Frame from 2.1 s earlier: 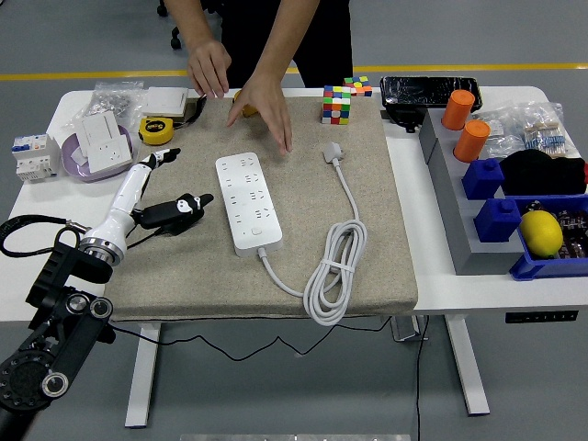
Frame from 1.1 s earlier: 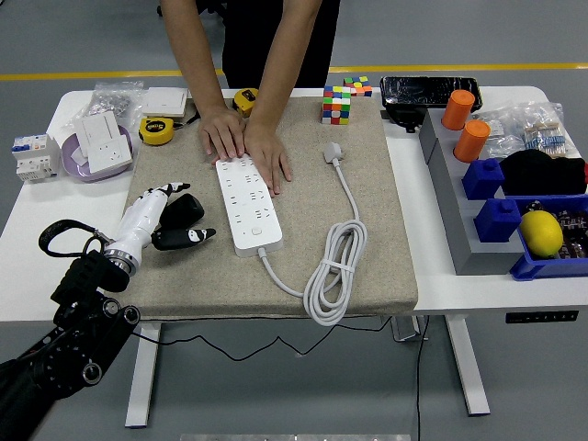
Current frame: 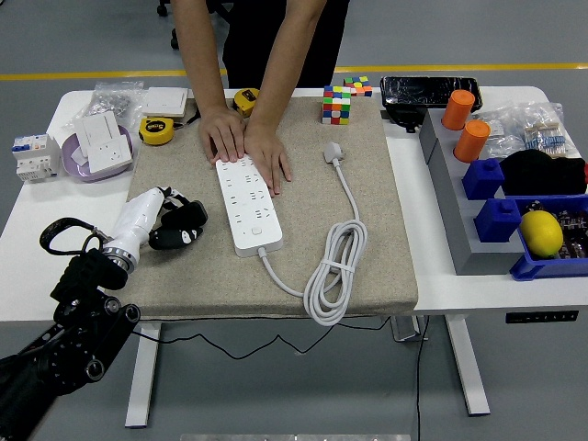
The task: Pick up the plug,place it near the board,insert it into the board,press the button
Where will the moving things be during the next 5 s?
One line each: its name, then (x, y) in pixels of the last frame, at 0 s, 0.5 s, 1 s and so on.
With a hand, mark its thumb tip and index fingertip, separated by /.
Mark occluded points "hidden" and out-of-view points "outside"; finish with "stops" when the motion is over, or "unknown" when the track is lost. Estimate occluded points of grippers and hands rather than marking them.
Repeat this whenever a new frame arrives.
black power adapter plug: (185, 217) (183, 209) (183, 212) (182, 215) (181, 214) (181, 212) (183, 208) (192, 188) (219, 191) (221, 191) (216, 195)
white and black robot hand: (201, 232)/(188, 204) (199, 223)/(187, 195) (200, 227)/(186, 193) (198, 231)/(182, 187) (195, 227)/(178, 183) (196, 227)/(182, 199) (197, 221)/(181, 195) (205, 203)/(190, 175) (230, 207)/(221, 177) (231, 208)/(224, 177) (226, 212)/(218, 181)

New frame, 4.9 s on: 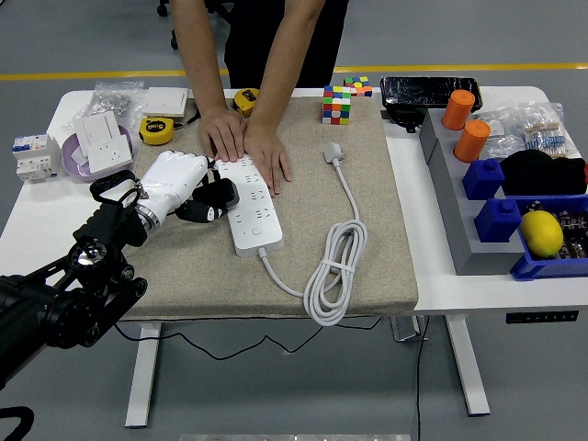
white and black robot hand: (226, 211)/(218, 180) (228, 213)/(220, 183) (229, 218)/(221, 187) (228, 219)/(227, 183) (229, 216)/(234, 167) (238, 204)/(233, 150) (255, 170)/(221, 115) (243, 215)/(210, 187) (258, 223)/(223, 190) (270, 223)/(242, 186) (275, 228)/(249, 187)

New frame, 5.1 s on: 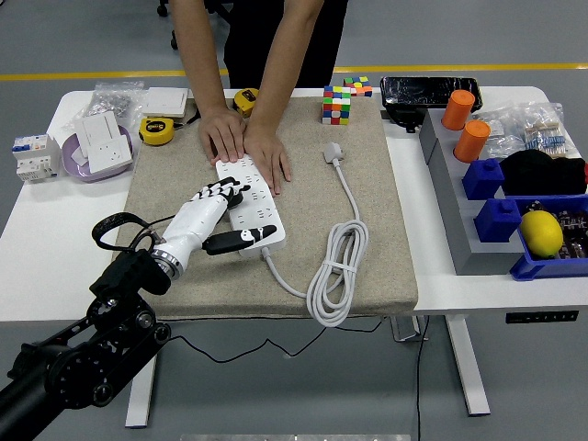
white and black robot hand: (276, 229)/(250, 187) (278, 232)/(254, 189) (285, 232)/(260, 190) (291, 231)/(268, 187) (304, 219)/(279, 167) (288, 266)/(278, 213) (263, 270)/(266, 228) (257, 268)/(264, 231) (253, 267)/(263, 232) (258, 255)/(266, 222) (266, 215)/(268, 170)

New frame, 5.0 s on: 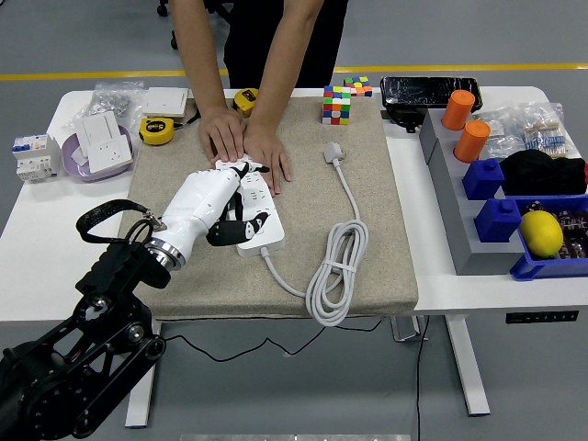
white and black robot hand: (266, 215)/(268, 170) (266, 241)/(253, 173) (267, 263)/(257, 204) (255, 264)/(256, 225) (256, 265)/(261, 227) (254, 267)/(260, 228) (250, 264)/(256, 225) (241, 190)/(244, 155) (231, 167)/(222, 128) (248, 194)/(217, 143) (233, 212)/(218, 178)

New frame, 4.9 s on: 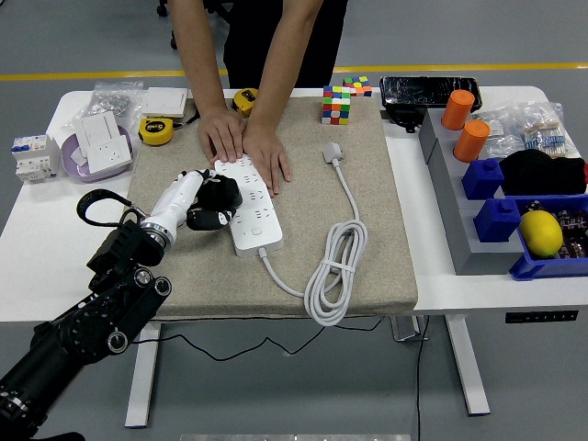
black power adapter plug: (220, 196) (220, 194) (222, 195) (218, 190) (210, 188) (185, 198) (181, 206) stops
white and black robot hand: (233, 213)/(219, 178) (231, 209)/(216, 176) (230, 208)/(218, 176) (225, 202)/(213, 171) (218, 200)/(205, 170) (190, 210)/(178, 179) (202, 201)/(179, 171) (145, 129)/(131, 119) (62, 130)/(78, 131) (92, 175)/(84, 179) (119, 188)/(104, 183)
human hand on the left: (244, 138)/(241, 156) (244, 138)/(240, 157) (244, 139)/(240, 159) (243, 139)/(239, 159) (244, 139)/(241, 159) (245, 138)/(243, 157) (245, 138)/(243, 155) (216, 71)/(204, 89) outside outside outside
human hand on the right: (249, 162)/(273, 196) (248, 162)/(273, 196) (246, 160)/(269, 189) (243, 156)/(259, 185) (244, 157)/(262, 187) (248, 161)/(273, 193) (249, 162)/(276, 195) (249, 57)/(257, 77) outside outside outside

